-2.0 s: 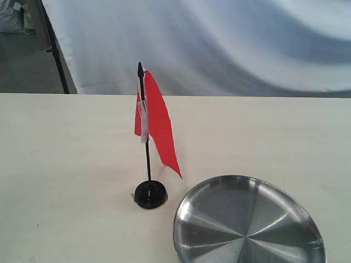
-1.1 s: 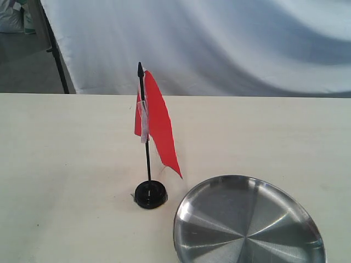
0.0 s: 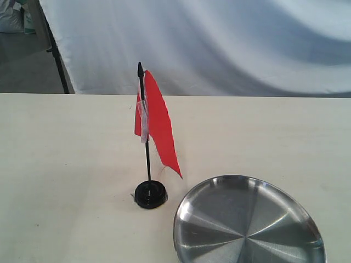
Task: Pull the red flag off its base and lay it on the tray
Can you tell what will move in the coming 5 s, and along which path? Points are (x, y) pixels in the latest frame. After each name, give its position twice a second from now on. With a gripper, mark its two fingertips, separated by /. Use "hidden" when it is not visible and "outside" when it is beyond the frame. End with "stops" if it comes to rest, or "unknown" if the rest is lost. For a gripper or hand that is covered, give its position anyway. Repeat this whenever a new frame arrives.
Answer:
red flag on black pole: (156, 123) (156, 123) (156, 123) (156, 123) (156, 123) (156, 123) (156, 123) (156, 119) (158, 120) (162, 101) (179, 107)
robot's left gripper: outside (21, 43)/(21, 43) (85, 54)/(85, 54) (121, 97)/(123, 99) (127, 101)/(147, 128) (138, 89)/(155, 112) (139, 98)/(152, 115) (144, 101)/(153, 114) (149, 112)/(151, 115) (156, 80)/(158, 83) (154, 53)/(156, 54)

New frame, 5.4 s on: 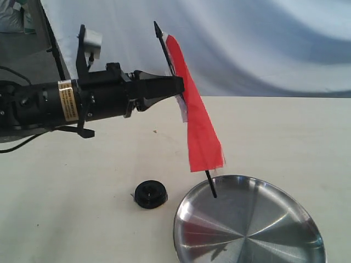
red flag on black pole: (194, 112) (201, 143) (203, 174) (231, 129) (283, 151) (272, 190) (251, 222) (247, 219) (242, 218) stops
robot's left gripper: (181, 85)/(183, 85) (197, 121)/(199, 120) (209, 149)/(210, 149) (240, 107)/(242, 106) (297, 128)/(299, 127) (283, 174)/(285, 173) (254, 215)/(256, 215) (246, 199)/(249, 198) (235, 199)/(258, 191) (260, 160)/(279, 168) (233, 70)/(250, 82)

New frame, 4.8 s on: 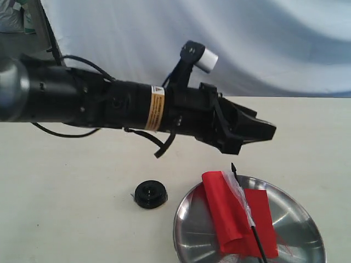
robot's left gripper: (255, 114)/(274, 128) (173, 13)/(176, 16) outside (21, 82)/(21, 82) (61, 168)/(61, 168) (66, 173)/(66, 173) (25, 89)/(25, 89) (35, 171)/(35, 171) (33, 167)/(33, 167) outside outside

